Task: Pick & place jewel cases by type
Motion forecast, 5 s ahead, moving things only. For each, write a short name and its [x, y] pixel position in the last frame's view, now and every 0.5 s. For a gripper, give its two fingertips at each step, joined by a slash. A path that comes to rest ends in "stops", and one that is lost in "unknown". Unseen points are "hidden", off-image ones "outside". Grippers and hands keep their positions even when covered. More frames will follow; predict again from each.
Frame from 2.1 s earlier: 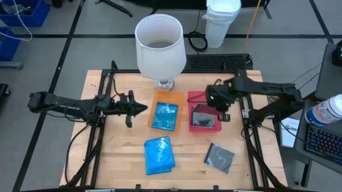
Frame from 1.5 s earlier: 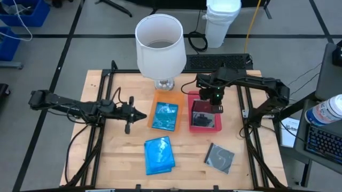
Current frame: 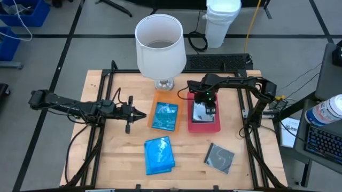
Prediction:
robot's left gripper: [147, 115]/[147, 117] [147, 115]/[147, 117] [147, 116]/[147, 117] [147, 116]/[147, 117] [149, 125]/[149, 126] [150, 128]/[150, 130] [148, 139]/[147, 141] [146, 146]/[146, 148] [146, 160]/[146, 162] [149, 168]/[148, 169] [148, 164]/[147, 165]
robot's right gripper: [212, 107]/[212, 102] [215, 105]/[215, 99] [195, 95]/[196, 91] [173, 137]/[173, 136] [169, 142]/[169, 142] [168, 142]/[168, 142] [170, 144]/[170, 144] [167, 150]/[167, 150] [177, 155]/[177, 155] [181, 161]/[181, 160] [178, 162]/[180, 158]

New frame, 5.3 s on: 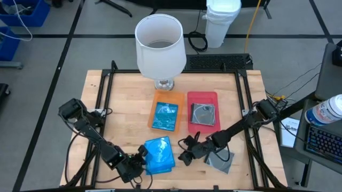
robot's left gripper: [147, 162]/[146, 163] [147, 162]/[146, 163] [146, 160]/[145, 161] [147, 158]/[146, 159] [146, 158]/[145, 159] [150, 157]/[149, 158] [151, 158]/[150, 160] [153, 157]/[152, 158] [154, 158]/[153, 159] [149, 160]/[148, 161] [154, 160]/[154, 162]

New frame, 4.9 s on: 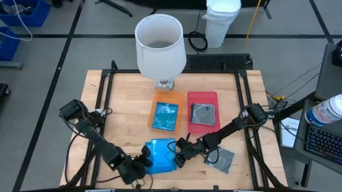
blue disc case: [164, 154] [164, 154] [164, 154] [162, 152] [159, 150] [156, 150] [159, 134] [163, 118] [164, 107] stops
robot's left gripper: [153, 163]/[153, 164] [156, 159]/[156, 160] [156, 159]/[156, 160] [157, 159]/[157, 159] [163, 160]/[163, 160] [156, 159]/[156, 161] [142, 172]/[141, 173] [144, 165]/[143, 166] [142, 163]/[141, 164] [141, 162]/[140, 163] [139, 164]/[138, 165]
robot's right gripper: [173, 161]/[176, 158] [174, 162]/[176, 160] [172, 165]/[174, 162] [171, 160]/[173, 156] [171, 156]/[173, 153] [170, 155]/[170, 154] [172, 141]/[172, 141] [177, 123]/[178, 122] [177, 111]/[178, 110] [172, 115]/[173, 115] [172, 117]/[173, 117]

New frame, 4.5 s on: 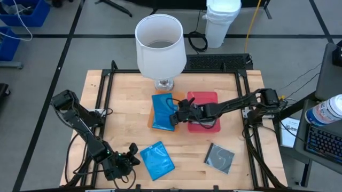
blue disc case: [164, 108] [165, 108] [165, 116] stops
robot's left gripper: [141, 162]/[140, 163] [139, 164]/[138, 165] [138, 164]/[137, 165] [138, 164]/[137, 165] [140, 166]/[139, 167] [148, 156]/[147, 158] [151, 150]/[151, 151] [151, 144]/[151, 146] [154, 134]/[154, 136] [155, 129]/[154, 131] [155, 124]/[153, 131]
robot's right gripper: [172, 115]/[173, 115] [172, 117]/[173, 117] [169, 122]/[171, 121] [170, 129]/[173, 128] [169, 139]/[169, 139] [175, 148]/[175, 148] [175, 145]/[175, 145] [173, 142]/[173, 142] [175, 136]/[175, 136] [180, 142]/[180, 141] [183, 146]/[183, 146]

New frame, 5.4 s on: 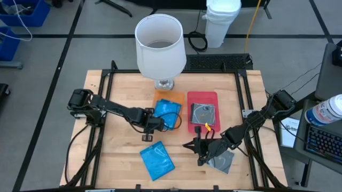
robot's left gripper: [153, 123]/[152, 128] [155, 128]/[155, 129] [152, 131]/[152, 131] [150, 129]/[150, 131] [151, 129]/[150, 135] [147, 157]/[146, 159] [152, 163]/[151, 163] [153, 155]/[153, 155] [158, 151]/[158, 151] [159, 153]/[159, 153] [160, 150]/[160, 151]
robot's right gripper: [182, 145]/[182, 145] [182, 145]/[182, 145] [182, 146]/[182, 146] [182, 146]/[182, 146] [182, 146]/[182, 146] [183, 152]/[183, 152] [182, 148]/[182, 148] [180, 138]/[180, 138] [182, 136]/[182, 136] [184, 142]/[184, 142] [183, 141]/[183, 141]

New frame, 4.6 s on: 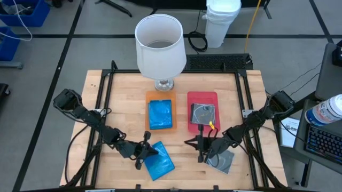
robot's left gripper: [159, 153]/[159, 153] [160, 151]/[160, 151] [158, 159]/[158, 160] [157, 159]/[157, 159] [178, 166]/[178, 166] [198, 165]/[198, 166] [201, 167]/[197, 174] [203, 167]/[198, 173] [208, 165]/[204, 170] [208, 165]/[204, 171] [206, 163]/[202, 169]
robot's right gripper: [184, 142]/[184, 142] [184, 141]/[184, 141] [189, 148]/[189, 148] [218, 146]/[218, 146] [225, 152]/[225, 152] [230, 153]/[231, 151] [230, 150]/[233, 146] [228, 150]/[231, 146] [227, 153]/[230, 149] [233, 155]/[236, 152] [227, 157]/[230, 154]

